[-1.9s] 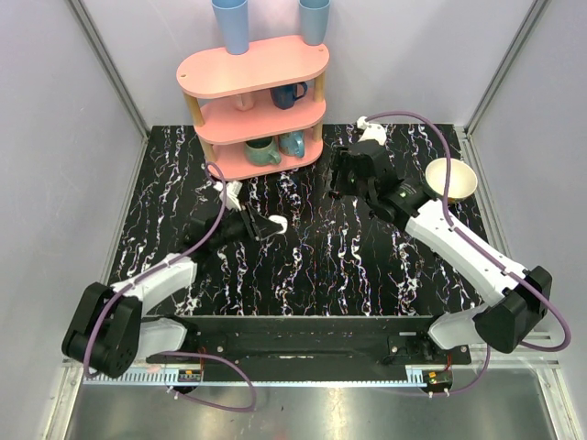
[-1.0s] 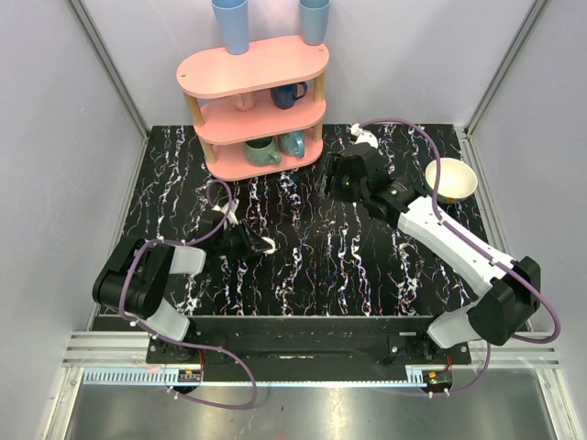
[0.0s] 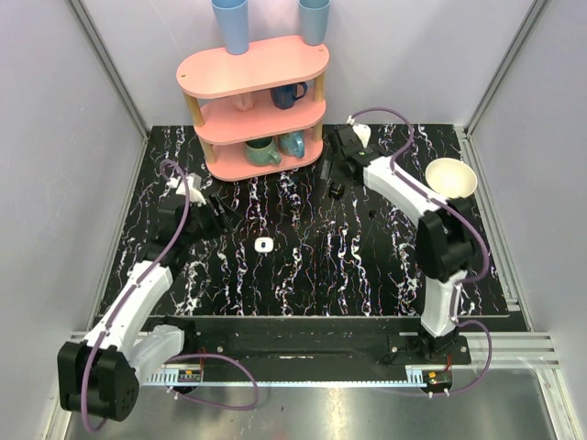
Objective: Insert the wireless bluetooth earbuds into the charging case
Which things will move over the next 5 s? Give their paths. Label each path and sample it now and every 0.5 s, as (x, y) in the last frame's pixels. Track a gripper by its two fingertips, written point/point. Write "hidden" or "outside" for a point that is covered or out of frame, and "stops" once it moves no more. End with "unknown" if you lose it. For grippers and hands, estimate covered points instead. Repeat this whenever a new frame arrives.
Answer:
black earbud charging case: (337, 191) (337, 191) (337, 191) (337, 191) (337, 191) (336, 193) (326, 192) (314, 192) (305, 199) (302, 199) (298, 200)
left gripper: (240, 216)/(231, 229) (235, 206)/(227, 224) (237, 206)/(226, 223) (239, 206)/(227, 224) (240, 206)/(228, 224) (243, 204)/(231, 223) (254, 204)/(242, 219) (268, 206)/(258, 215) (280, 208)/(274, 215) (288, 205)/(284, 213) (296, 202)/(294, 212)
right gripper: (325, 180)/(342, 187) (325, 183)/(346, 193) (323, 186)/(347, 195) (324, 189)/(346, 195) (326, 190)/(344, 195) (329, 194)/(342, 197) (322, 192)/(330, 197) (310, 189)/(313, 198) (300, 195)/(303, 205) (297, 195)/(300, 205) (294, 195)/(296, 205)

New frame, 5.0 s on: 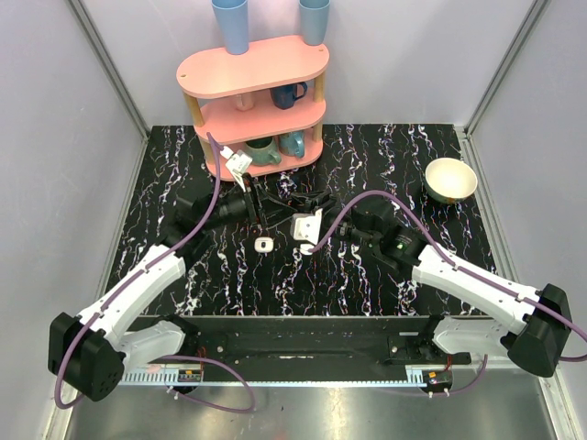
black earbud charging case: (298, 200) (298, 200) (294, 200) (262, 193) (251, 192) stops
left gripper: (296, 202)/(294, 212) (297, 202)/(295, 212) (295, 198)/(294, 208) (269, 191)/(265, 202) (257, 187)/(256, 201) (258, 184)/(256, 199) stops
right gripper: (293, 195)/(296, 205) (293, 194)/(296, 205) (294, 185)/(297, 204) (289, 166)/(302, 193) (267, 170)/(288, 187) (257, 171)/(276, 187) (251, 176)/(265, 190) (250, 179)/(259, 191) (249, 179)/(256, 190) stops

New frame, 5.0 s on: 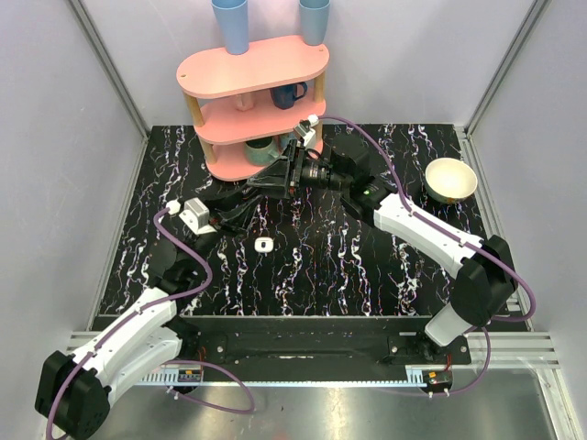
black earbud charging case: (249, 191) (248, 190) (248, 190) (247, 190) (247, 190) (251, 193) (261, 198) (267, 203) (266, 209) (262, 210) (259, 214)
left gripper: (255, 185)/(260, 197) (252, 184)/(260, 196) (252, 184)/(260, 196) (252, 184)/(258, 196) (252, 185)/(257, 197) (257, 188)/(259, 201) (266, 192)/(267, 207) (272, 198)/(272, 213) (272, 206)/(273, 220) (269, 207)/(271, 222) (267, 210)/(267, 224)
right gripper: (247, 181)/(253, 192) (247, 181)/(252, 191) (247, 181)/(252, 191) (247, 181)/(252, 191) (250, 181)/(257, 189) (258, 184)/(267, 191) (265, 195)/(273, 203) (268, 200)/(277, 208) (266, 194)/(276, 204) (266, 192)/(274, 202) (284, 170)/(271, 193)

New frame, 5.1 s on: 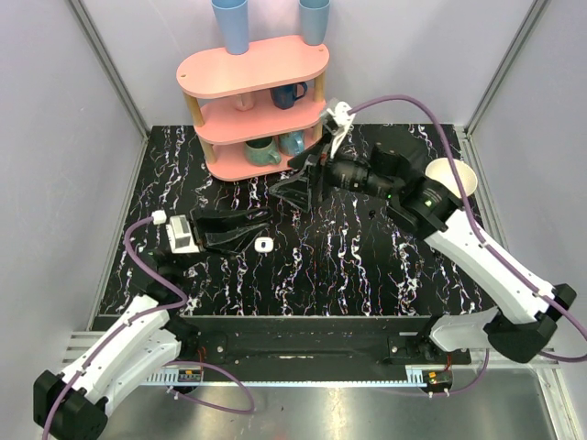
right gripper: (289, 164)/(270, 191) (278, 190)/(270, 218) (277, 191)/(269, 216) (276, 185)/(267, 212) (275, 180)/(265, 209) (289, 172)/(273, 199) (306, 162)/(307, 188) (338, 162)/(350, 186) (387, 169)/(390, 187) (407, 201)/(423, 216) (423, 223)/(441, 239)

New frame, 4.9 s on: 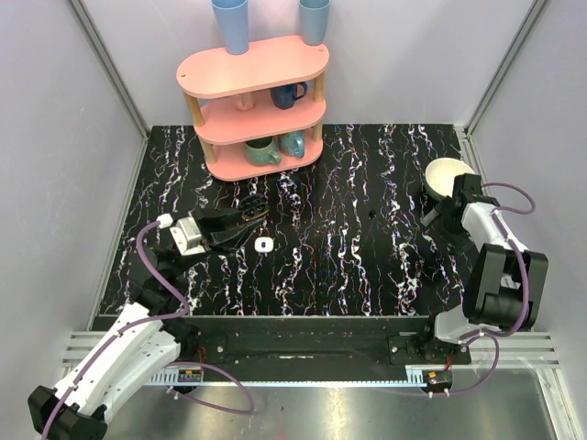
right gripper: (423, 222)/(441, 237) (426, 232)/(442, 246) (429, 237)/(443, 249) (431, 238)/(443, 249) (430, 238)/(443, 249) (428, 237)/(441, 248) (428, 239)/(441, 249) (428, 239)/(441, 249) (428, 239)/(439, 249) (427, 241)/(436, 249) (424, 243)/(433, 251)

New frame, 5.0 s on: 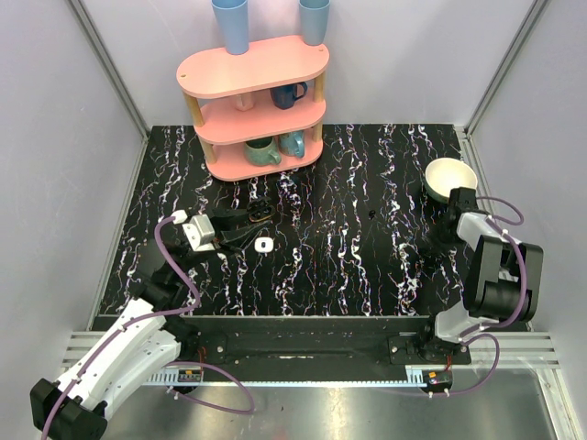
right gripper: (424, 243)/(433, 251) (423, 244)/(432, 253) (420, 245)/(429, 253) (415, 245)/(426, 253) (412, 239)/(427, 252) (410, 239)/(424, 254) (413, 244)/(423, 254) (415, 248)/(423, 254) stops

